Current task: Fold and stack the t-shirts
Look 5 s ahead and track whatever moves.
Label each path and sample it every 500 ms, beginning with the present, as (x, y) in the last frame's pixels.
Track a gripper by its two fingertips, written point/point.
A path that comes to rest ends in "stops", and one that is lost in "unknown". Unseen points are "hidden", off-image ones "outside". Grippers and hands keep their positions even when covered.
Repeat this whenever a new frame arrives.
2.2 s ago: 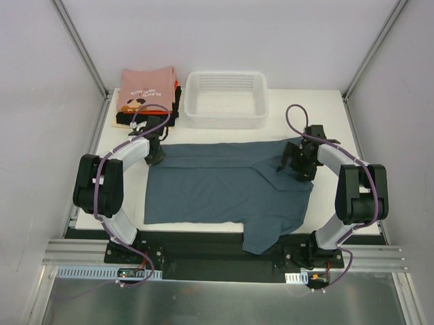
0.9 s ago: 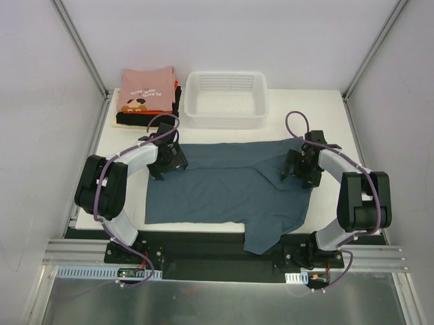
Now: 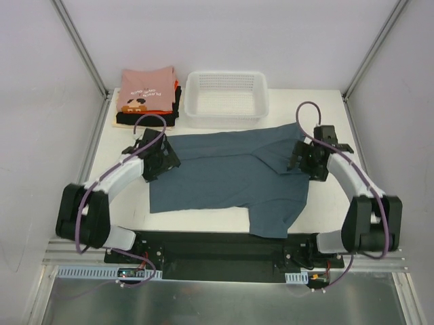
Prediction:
robot's left gripper: (157, 177)/(177, 165) (154, 197)/(174, 185) (161, 194)/(179, 182) (163, 189)/(181, 177) (153, 203)/(172, 189) (146, 220)/(157, 208) (149, 217)/(155, 212) (154, 210)/(155, 209) stops
robot's right gripper: (289, 169)/(310, 178) (290, 209)/(301, 218) (299, 208)/(300, 209) (307, 200)/(323, 207) (306, 186)/(329, 199) (301, 188)/(324, 200) (298, 189)/(320, 201) (292, 196)/(314, 206) (283, 227)/(295, 232) stops

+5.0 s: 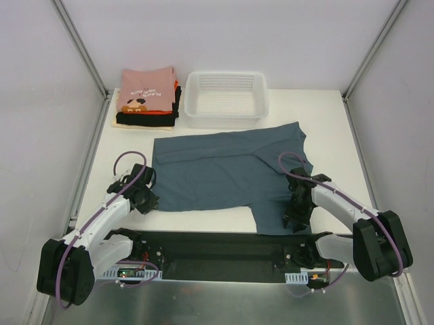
blue t-shirt: (236, 175) (236, 174) (235, 177) (235, 176) (234, 169) (233, 165) stops
robot's left gripper: (154, 207)/(155, 207) (153, 209)/(154, 208) (150, 212)/(150, 211) (148, 200)/(149, 199) (152, 180)/(153, 179) (152, 170)/(152, 170) (152, 166)/(152, 166) (142, 169)/(159, 153) (147, 179)/(166, 164) stops
robot's right gripper: (286, 227)/(294, 230) (288, 225)/(288, 225) (285, 238)/(285, 238) (290, 213)/(290, 213) (292, 179)/(292, 179) (288, 158)/(288, 158) (285, 147)/(286, 148) (268, 138)/(289, 144) (266, 162)/(286, 169) (256, 159)/(275, 166) (240, 135)/(259, 141)

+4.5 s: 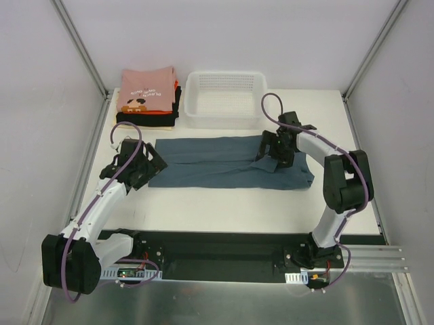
blue t-shirt: (231, 162) (231, 162) (231, 162) (231, 162) (233, 162) (235, 165) (236, 171) (237, 173) (241, 173) (255, 170) (273, 163)
robot's left gripper: (147, 180)/(165, 165) (146, 180)/(165, 165) (148, 180)/(167, 166) (168, 177)/(186, 164) (175, 173)/(193, 162) (179, 197)/(197, 186) (204, 227)/(225, 224) (189, 199)/(212, 195) (190, 209)/(213, 205) (223, 213)/(245, 213) (252, 210)/(274, 211)
robot's right gripper: (256, 160)/(276, 166) (241, 137)/(260, 142) (251, 149)/(271, 153) (265, 168)/(286, 174) (273, 173)/(294, 181) (275, 156)/(295, 163) (275, 129)/(295, 133) (277, 135)/(298, 141) (255, 156)/(274, 161) (274, 138)/(291, 148) (294, 127)/(310, 138)

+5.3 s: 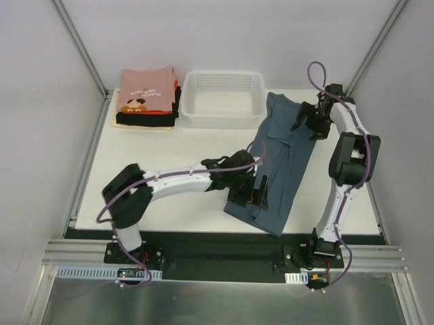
robot's left gripper: (247, 206)/(268, 209) (212, 202)/(232, 203) (220, 208)/(231, 208) (230, 208)/(230, 208) (225, 210)/(226, 210) (215, 216)/(216, 216) (225, 191)/(226, 191) (245, 157)/(246, 157) (255, 148)/(255, 148) (258, 150)/(259, 150) (251, 149)/(261, 150)
robot's right gripper: (292, 130)/(310, 139) (279, 176)/(301, 182) (274, 228)/(295, 235) (271, 231)/(283, 236) (274, 238)/(274, 238) (265, 253)/(265, 253) (272, 223)/(272, 223) (291, 194)/(291, 194) (300, 180)/(300, 180) (300, 177)/(300, 178) (294, 171)/(305, 175)

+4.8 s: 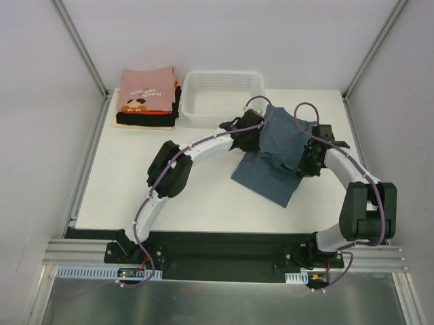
blue t-shirt: (279, 155) (279, 155) (279, 155) (279, 155) (279, 155) (279, 155) (279, 155) (279, 155) (279, 155) (268, 176) (257, 197)
robot's left gripper: (256, 150)/(258, 150) (245, 154)/(266, 155) (219, 168)/(242, 170) (182, 191)/(205, 190) (181, 190)/(203, 187) (176, 186)/(199, 182) (173, 188)/(195, 183) (169, 190)/(192, 184) (168, 192)/(190, 185) (159, 188)/(182, 180) (146, 186)/(170, 176)
robot's right gripper: (299, 174)/(300, 175) (289, 166)/(310, 175) (275, 169)/(295, 173) (263, 154)/(281, 160) (271, 150)/(291, 153) (255, 187)/(276, 177) (259, 199)/(270, 192) (260, 196)/(270, 190) (264, 193)/(268, 191) (250, 212)/(250, 212) (218, 239)/(219, 239)

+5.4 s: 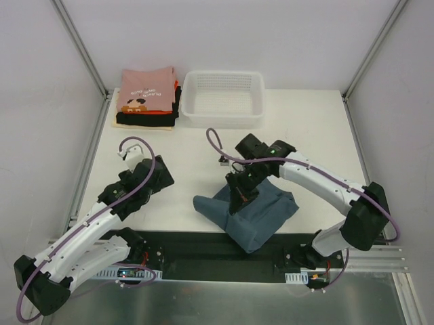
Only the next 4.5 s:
blue t-shirt: (250, 211) (253, 204) (255, 202) (256, 202) (256, 202) (256, 202) (258, 198) (256, 194) stops
robot's left gripper: (144, 184)/(168, 174) (146, 184)/(169, 175) (146, 184)/(170, 175) (151, 185)/(175, 177) (188, 181)/(209, 177) (227, 192)/(245, 194) (230, 202)/(248, 203) (215, 198)/(236, 199) (216, 173)/(232, 171) (224, 177)/(233, 176)
robot's right gripper: (232, 214)/(232, 214) (260, 195)/(260, 195) (270, 186)/(271, 186) (276, 181)/(289, 179) (277, 186)/(297, 188) (257, 181)/(274, 189) (257, 175)/(274, 184) (254, 162)/(274, 165) (278, 172)/(289, 176) (281, 174)/(288, 176)

